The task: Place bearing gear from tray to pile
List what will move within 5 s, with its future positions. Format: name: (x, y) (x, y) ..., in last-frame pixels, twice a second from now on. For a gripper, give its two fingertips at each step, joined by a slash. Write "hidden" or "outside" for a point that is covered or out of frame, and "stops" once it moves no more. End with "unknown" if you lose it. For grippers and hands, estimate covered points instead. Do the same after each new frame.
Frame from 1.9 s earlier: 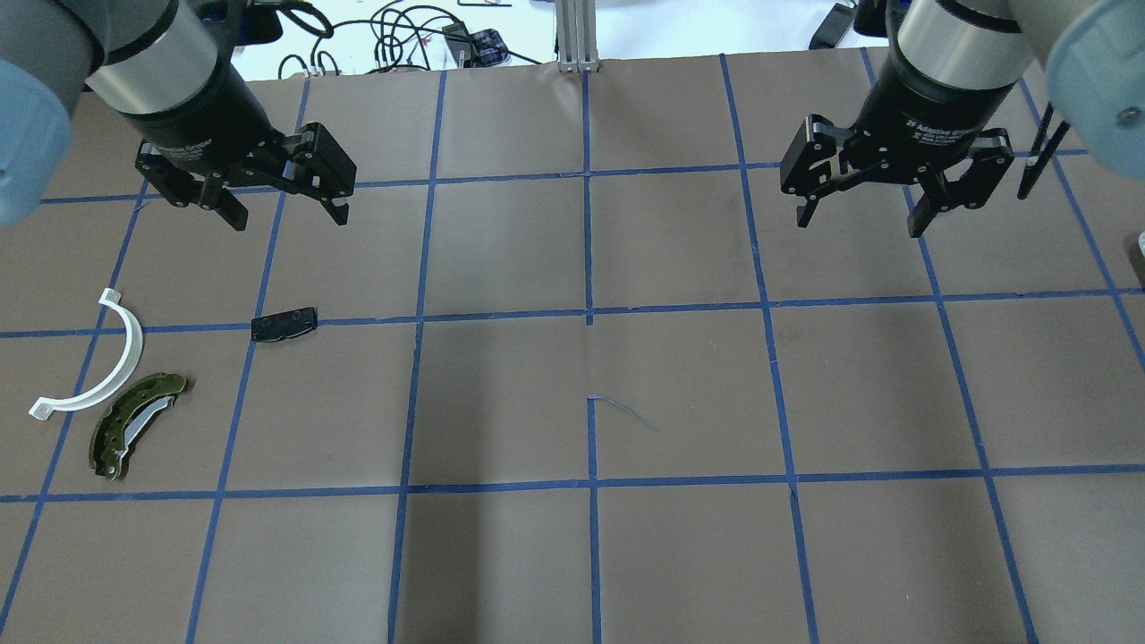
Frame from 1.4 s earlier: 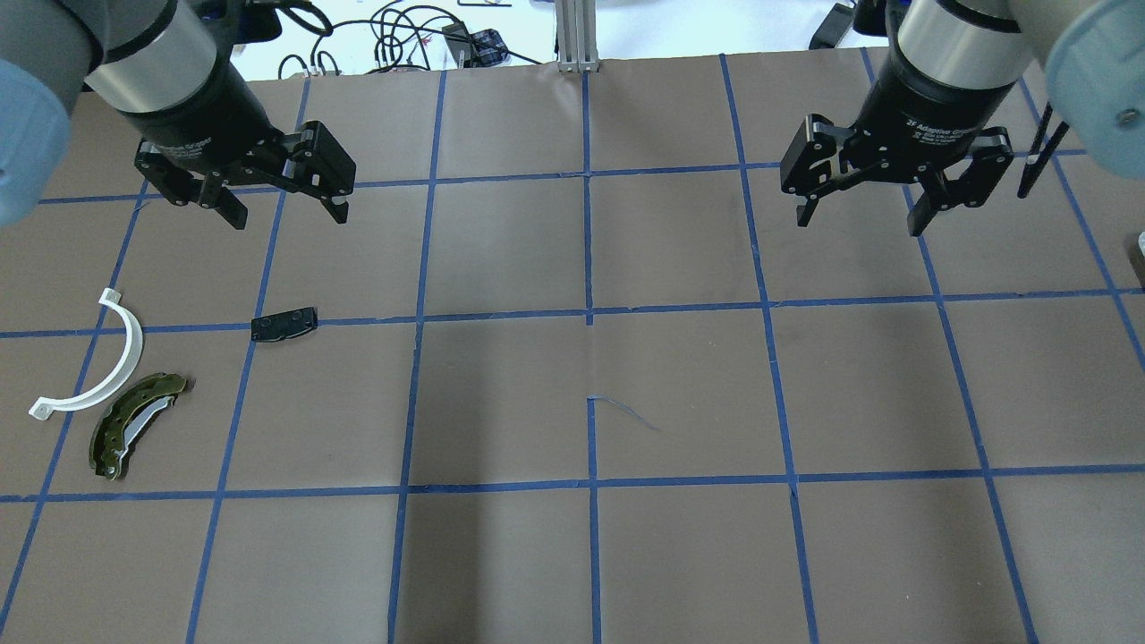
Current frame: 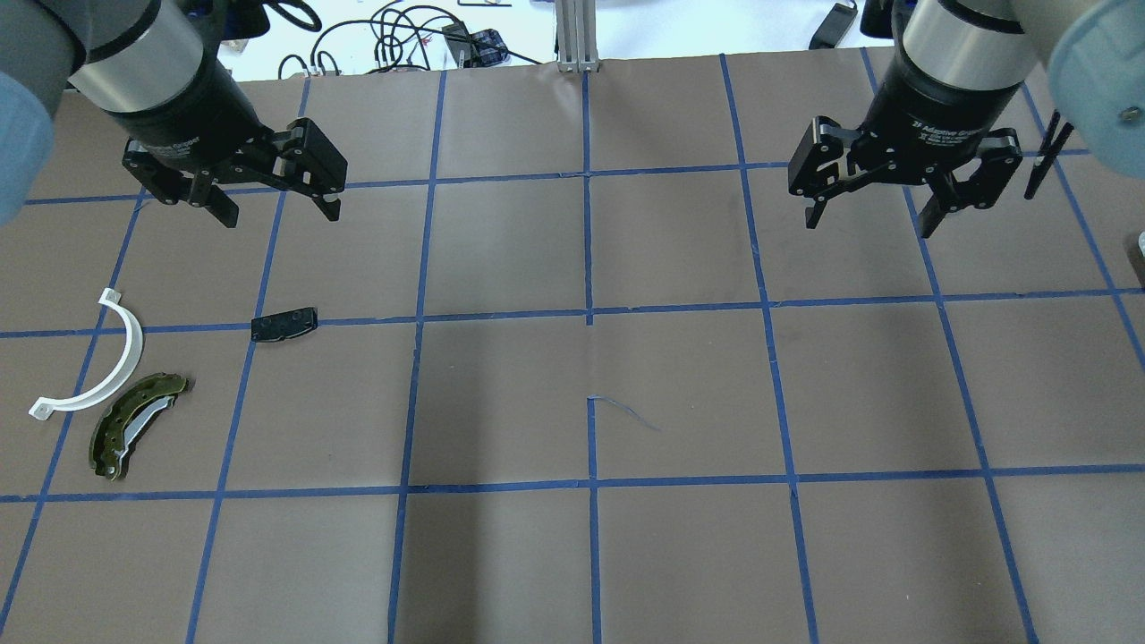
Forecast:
robot's right gripper: (813, 222)/(917, 231) (832, 218)/(934, 229) (947, 207)/(1047, 219) (1088, 217)/outside outside outside outside outside outside outside outside

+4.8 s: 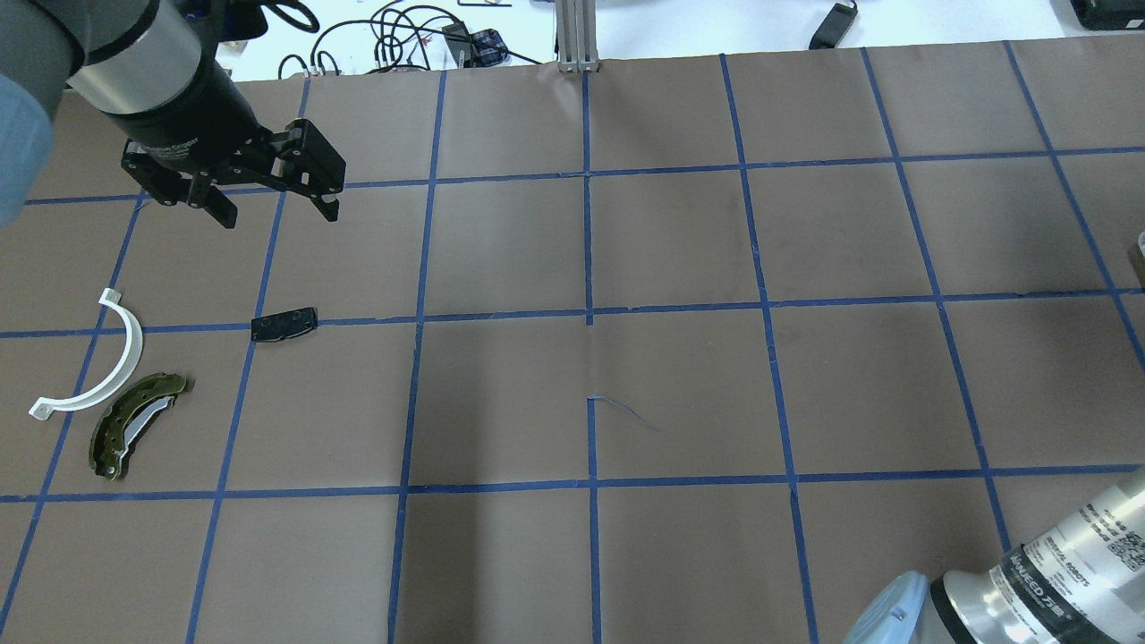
small black bearing gear: hidden hidden hidden hidden hidden hidden (1075, 193) (959, 208) (788, 234) (659, 285) (591, 326)
robot's right gripper: outside outside outside outside outside outside (1127, 193)/(1138, 192) (959, 211)/(972, 211) (779, 233)/(791, 234) (659, 289)/(670, 290) (576, 332)/(586, 333)

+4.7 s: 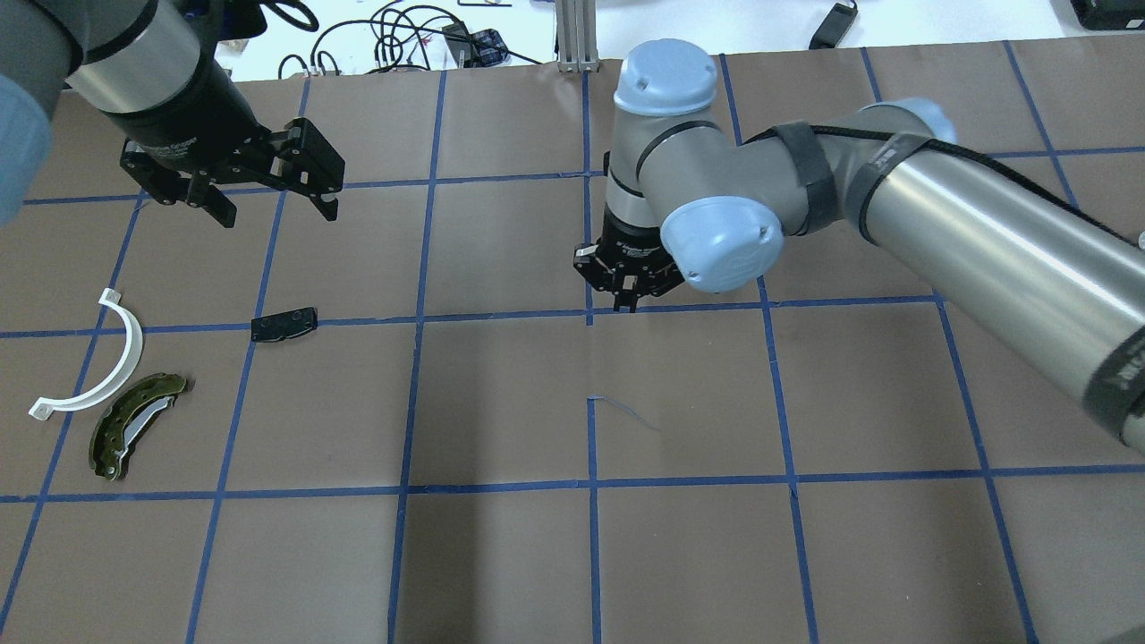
small black bearing gear: (624, 302) (575, 337) (542, 359) (536, 359) (530, 358) (530, 358) (530, 358) (530, 358) (530, 358) (530, 358) (519, 351)
robot's left gripper: (237, 219)/(331, 212) (237, 219)/(331, 212) (237, 220)/(331, 213) (239, 224)/(332, 217) (244, 228)/(336, 221) (331, 280)/(413, 272) (440, 345)/(509, 335) (483, 358)/(547, 346) (493, 364)/(551, 355) (507, 368)/(544, 362) (523, 358)/(532, 356)
robot's right gripper: (625, 304)/(636, 305) (563, 345)/(573, 346) (536, 364)/(545, 364) (527, 364)/(541, 365) (522, 336)/(584, 336) (643, 269)/(715, 260) (853, 225)/(927, 205) (1049, 238)/(1118, 215) outside outside outside

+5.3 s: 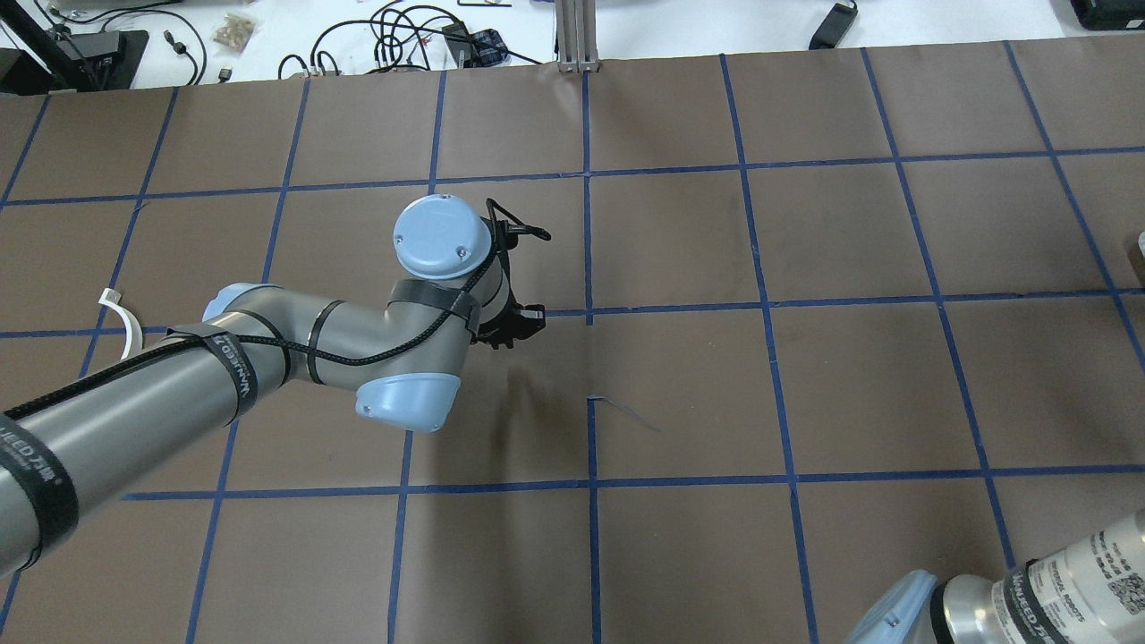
small black bearing gear: (501, 340) (402, 359) (302, 379) (258, 388) stops
small black bearing gear: hidden hidden hidden hidden hidden hidden hidden (943, 225) (793, 269) (649, 309) (561, 347)
robot's left gripper: (497, 342)/(506, 341) (360, 345)/(369, 345) (263, 388)/(273, 387) (250, 393)/(272, 391) (227, 383)/(292, 378) (260, 338)/(328, 330) (274, 284)/(355, 275) (254, 257)/(346, 250) stops
robot's right gripper: outside outside outside outside outside outside (1105, 223)/(1124, 223) (931, 224)/(953, 226) (773, 272)/(793, 275) (635, 306)/(653, 310) (553, 343)/(569, 348)

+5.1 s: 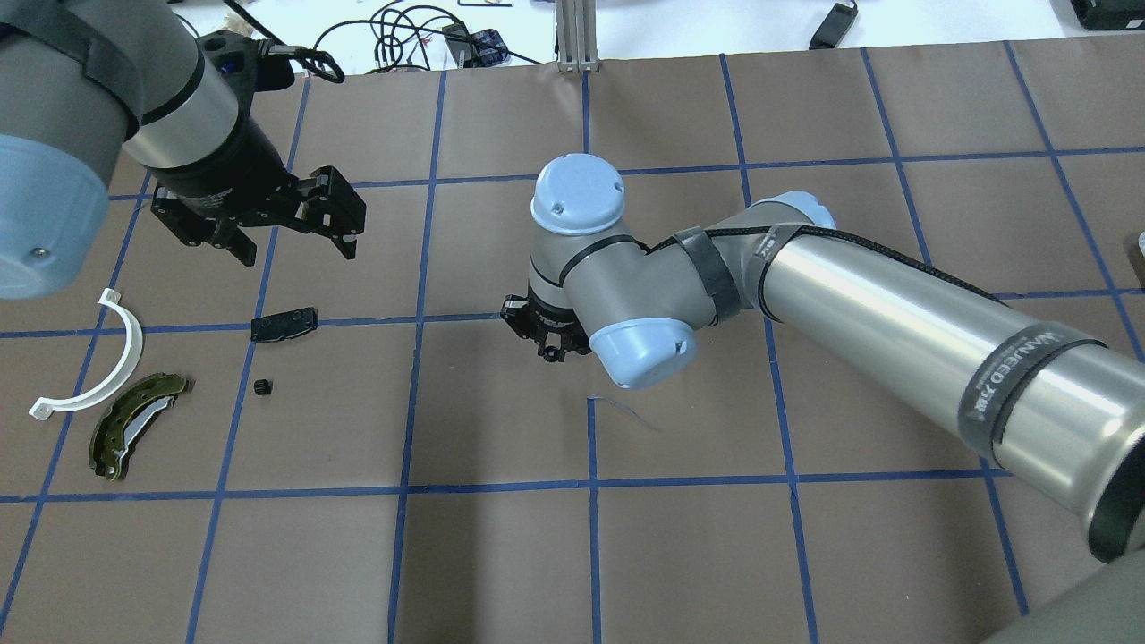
small black bearing gear: (551, 352) (531, 367) (528, 371) (526, 374) (526, 374) (526, 374) (526, 374) (526, 374) (516, 360) (500, 336) (332, 325)
robot's left gripper: (258, 258)/(350, 251) (261, 260)/(352, 252) (280, 295)/(367, 289) (331, 381)/(405, 377) (397, 380)/(465, 371) (479, 368)/(544, 357) (499, 376)/(561, 367) (506, 373)/(555, 368) (518, 369)/(535, 368) (497, 339)/(513, 337) (315, 327)/(332, 328)
robot's right gripper: (547, 348)/(563, 353) (526, 364)/(542, 369) (514, 350)/(554, 362) (553, 316)/(621, 327) (697, 272)/(774, 274) (807, 232)/(896, 235) (829, 192)/(927, 194) (827, 205)/(926, 208) stops

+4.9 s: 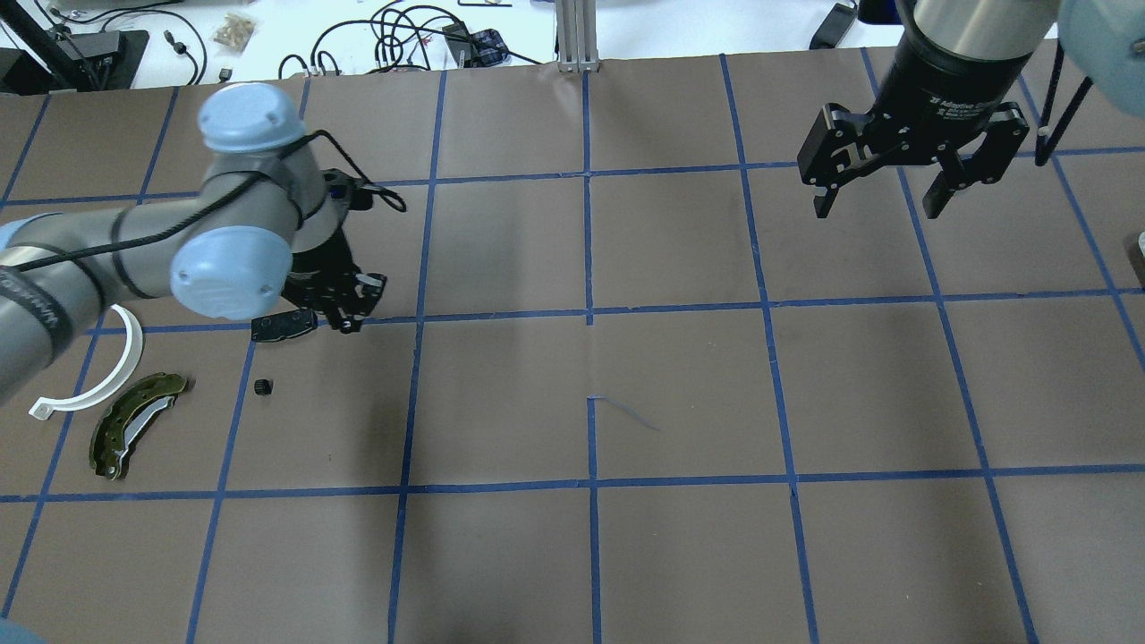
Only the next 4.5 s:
small black bearing gear: (345, 324) (238, 335) (188, 366) (214, 383) (227, 391) stops
robot's left gripper: (345, 326)/(362, 328) (175, 352)/(191, 353) (185, 372)/(201, 372) (208, 385)/(225, 385) (214, 381)/(231, 381) (173, 356)/(238, 355) (165, 271)/(242, 271) (215, 221)/(308, 217) (248, 194)/(340, 190) (249, 187)/(342, 184)

